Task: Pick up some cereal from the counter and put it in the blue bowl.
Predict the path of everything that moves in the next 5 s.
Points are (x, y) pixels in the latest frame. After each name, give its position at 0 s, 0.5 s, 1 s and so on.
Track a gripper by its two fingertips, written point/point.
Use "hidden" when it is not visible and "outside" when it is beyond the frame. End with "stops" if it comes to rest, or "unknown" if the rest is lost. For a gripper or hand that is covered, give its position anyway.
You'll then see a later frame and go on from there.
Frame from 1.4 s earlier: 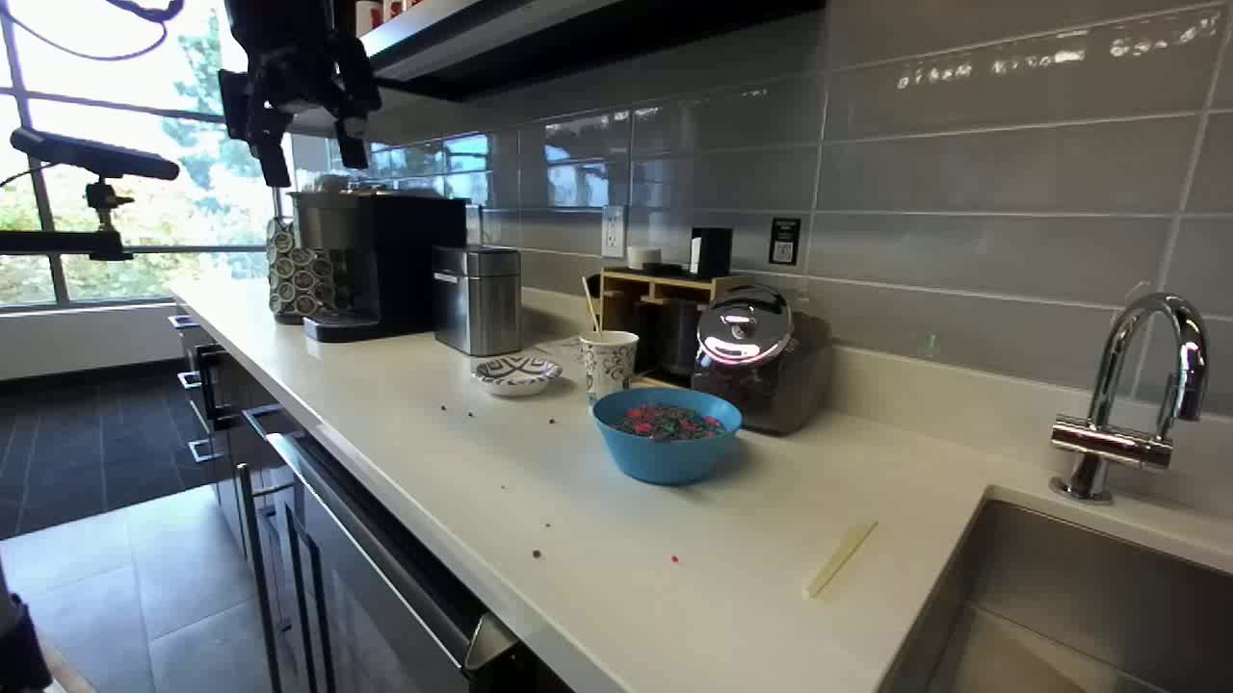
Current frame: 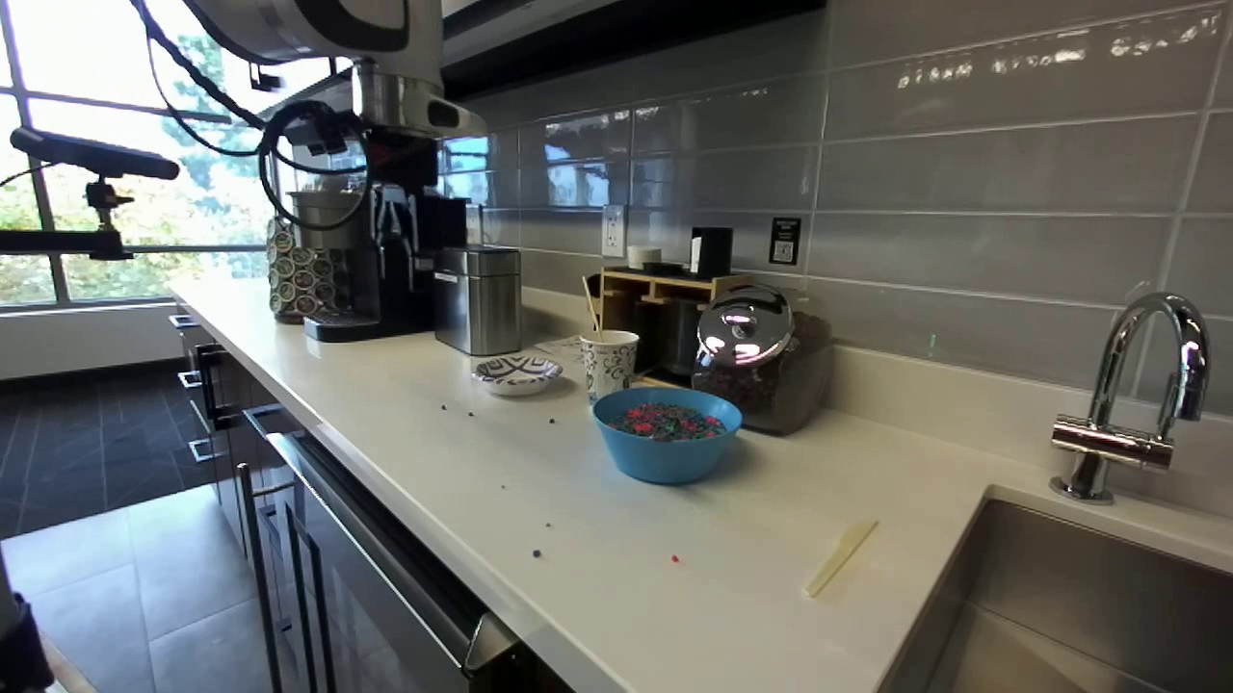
gripper: (424, 291)/(397, 280) (430, 340)/(409, 324) (430, 336)/(408, 321) (435, 355)/(410, 338) (443, 390)/(418, 375) (447, 399)/(429, 389) (448, 406)/(434, 398) (444, 407)/(440, 404) (446, 408)/(442, 406) (442, 396)/(441, 396) (437, 334)/(436, 334)

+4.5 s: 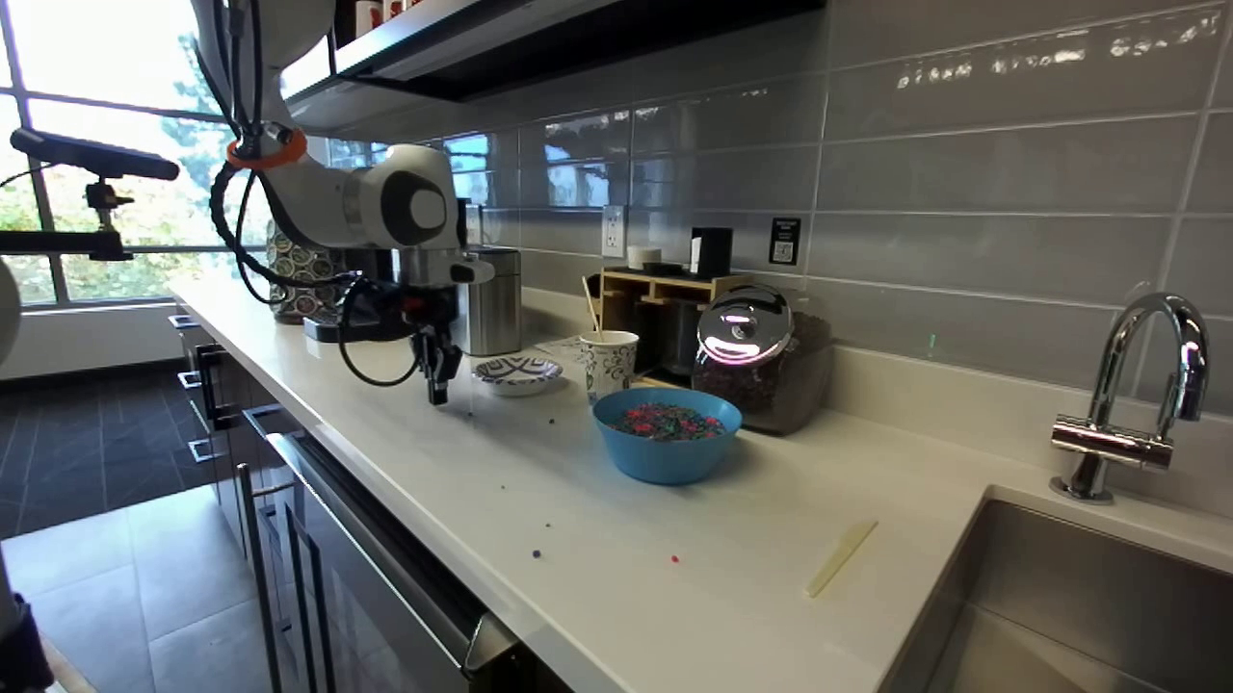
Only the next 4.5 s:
gripper: (442, 399)/(441, 399) (437, 336)/(436, 336) (452, 335)/(451, 335) (550, 324)/(550, 324) (609, 333)/(609, 333) (651, 338)/(651, 338) (654, 342)/(655, 339) (615, 342)/(615, 335) (528, 321)/(516, 317) (490, 308)/(472, 303)

